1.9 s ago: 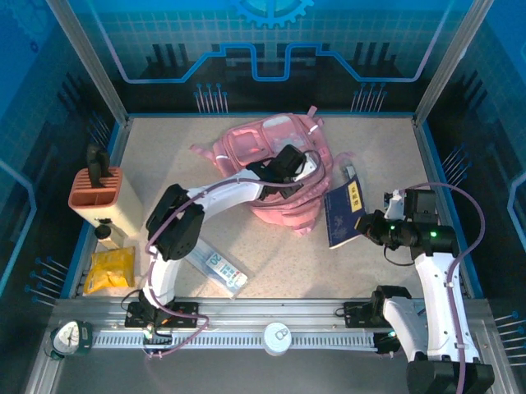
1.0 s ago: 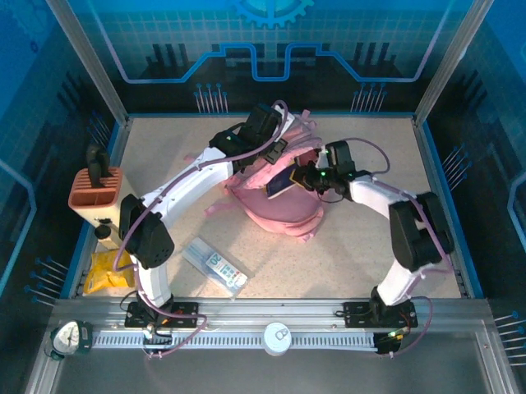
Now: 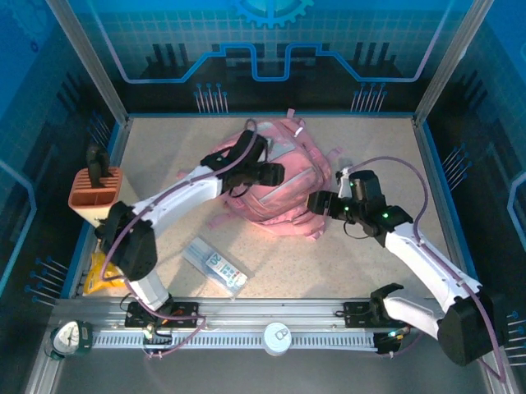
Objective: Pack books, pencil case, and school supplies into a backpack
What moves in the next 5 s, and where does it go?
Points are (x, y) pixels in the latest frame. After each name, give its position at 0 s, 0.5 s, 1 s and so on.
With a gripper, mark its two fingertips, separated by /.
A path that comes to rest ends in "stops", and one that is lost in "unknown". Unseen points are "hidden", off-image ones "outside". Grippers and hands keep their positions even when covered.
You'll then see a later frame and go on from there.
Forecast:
pink backpack: (273, 176) (271, 174) (271, 169) (270, 163) (273, 163) (277, 163) (277, 163) (277, 163) (278, 165) (282, 166) (283, 167)
robot's left gripper: (262, 168)/(280, 168) (207, 193)/(219, 180) (222, 182)/(222, 182) (240, 193)/(241, 192) (242, 195)/(242, 195) (244, 196)/(244, 196) (244, 194)/(244, 194) (244, 193)/(244, 193) (233, 190)/(233, 190) (231, 172)/(233, 169) (235, 201)/(246, 188)
robot's right gripper: (311, 197)/(329, 202) (279, 225)/(298, 227) (281, 214)/(300, 217) (294, 166)/(317, 172) (286, 200)/(312, 198) (249, 224)/(264, 220) (250, 207)/(260, 205) (259, 204)/(260, 204) (281, 216)/(282, 216) (295, 219)/(295, 219) (283, 225)/(284, 225)

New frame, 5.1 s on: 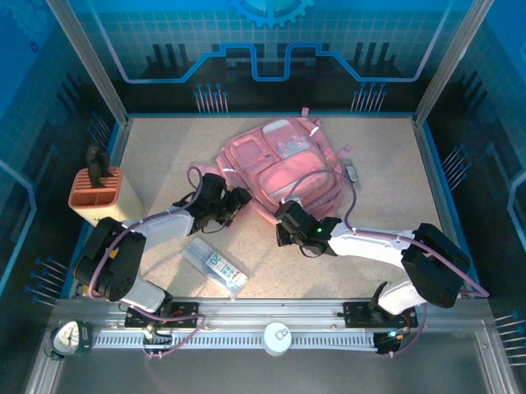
pink backpack: (283, 167) (283, 167) (274, 170) (271, 172) (270, 172) (270, 172) (266, 174) (261, 174) (259, 174) stops
robot's left gripper: (239, 208)/(249, 194) (262, 207)/(265, 201) (237, 189)/(237, 189) (213, 168)/(219, 160) (232, 213)/(240, 201) (243, 217)/(249, 206) (233, 208)/(233, 207) (204, 192)/(208, 187) (231, 222)/(243, 207) (251, 218)/(252, 216) (233, 207)/(233, 207)
robot's right gripper: (283, 225)/(284, 225) (282, 225)/(283, 225) (302, 223)/(302, 223) (270, 226)/(270, 226) (267, 228)/(268, 228) (269, 229)/(269, 229) (284, 223)/(284, 223) (280, 224)/(280, 224) (273, 228)/(273, 228) (275, 225)/(275, 225) (293, 209)/(293, 209)

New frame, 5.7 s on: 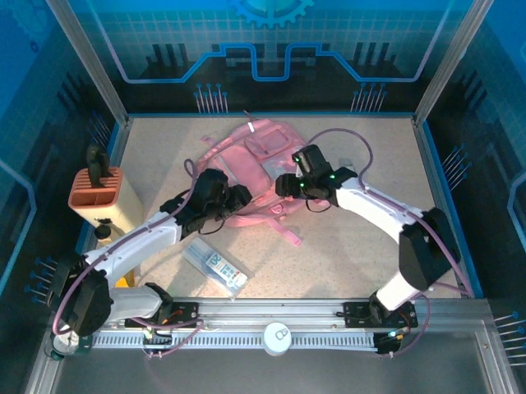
robot's left gripper: (237, 200)/(247, 191) (253, 203)/(263, 197) (263, 213)/(272, 209) (261, 216)/(270, 213) (250, 204)/(265, 202) (274, 192)/(284, 191) (269, 188)/(279, 186) (264, 188)/(272, 187) (265, 190)/(276, 189) (265, 192)/(274, 191) (267, 191)/(271, 191)
robot's right gripper: (281, 184)/(296, 186) (287, 184)/(299, 190) (292, 182)/(295, 184) (294, 175)/(294, 176) (290, 176)/(291, 176) stops

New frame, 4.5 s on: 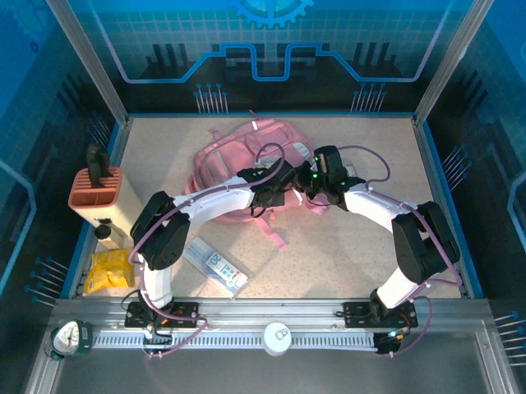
robot's left gripper: (264, 192)/(274, 191) (267, 191)/(271, 191) (267, 190)/(269, 190) (256, 197)/(259, 198) (253, 204)/(262, 204) (259, 202)/(259, 202) (258, 196)/(258, 196) (257, 201)/(257, 201) (257, 201)/(257, 201) (249, 199)/(249, 199) (259, 200)/(260, 200)
robot's right gripper: (288, 174)/(288, 174) (289, 173)/(289, 174) (289, 173)/(290, 173) (294, 169)/(294, 169) (293, 170)/(293, 171) (286, 177)/(287, 179) (267, 187)/(274, 196) (272, 187)/(272, 188) (272, 187)/(272, 188) (278, 181)/(278, 182) (293, 162)/(294, 163)

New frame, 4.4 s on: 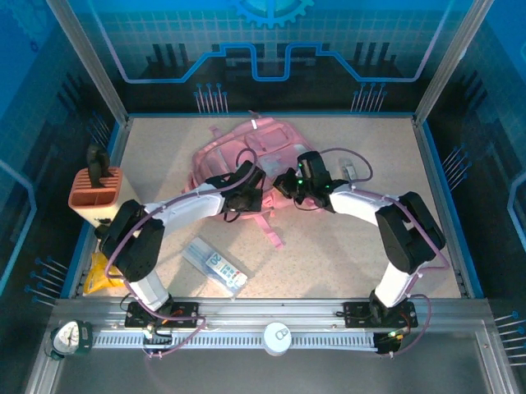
pink backpack: (251, 167) (254, 166) (258, 164) (260, 164) (260, 164) (262, 165) (263, 165) (259, 166) (255, 168) (255, 169) (263, 167)
robot's left gripper: (251, 198)/(252, 198) (253, 202)/(253, 202) (267, 199)/(267, 199) (265, 201)/(265, 201) (264, 201)/(264, 201) (261, 204)/(266, 203) (251, 196)/(251, 196) (246, 194)/(246, 194) (270, 196)/(270, 196) (270, 198)/(270, 198) (247, 198)/(248, 198)
robot's right gripper: (276, 182)/(276, 182) (292, 168)/(292, 168) (291, 162)/(302, 172) (272, 185)/(282, 195) (272, 188)/(273, 189) (272, 189)/(272, 190) (275, 184)/(275, 184) (286, 170)/(289, 172) (286, 175)/(295, 184) (275, 184)/(277, 187) (292, 175)/(293, 176)

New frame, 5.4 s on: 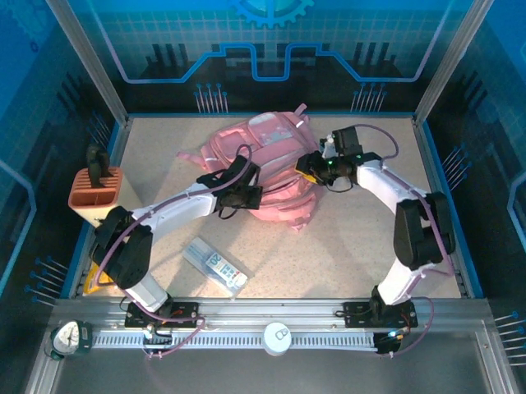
clear plastic pencil case: (215, 266) (215, 266) (215, 266) (215, 266) (215, 266) (215, 266) (215, 266) (215, 266) (228, 263) (240, 261) (240, 261)
robot's left gripper: (256, 194)/(256, 194) (272, 197)/(272, 197) (273, 198)/(274, 198) (247, 185)/(247, 185) (237, 168)/(237, 168) (219, 175)/(232, 172) (208, 205)/(230, 197) (188, 245)/(211, 230) (203, 257)/(222, 242) (229, 240)/(242, 230) (224, 256)/(230, 253)
robot's right gripper: (297, 166)/(305, 173) (284, 185)/(293, 196) (286, 188)/(286, 188) (291, 185)/(292, 186) (285, 183)/(285, 184) (270, 185)/(286, 189) (281, 207)/(305, 200) (264, 237)/(285, 225) (261, 244)/(283, 233) (260, 240)/(275, 235) (254, 258)/(267, 257)

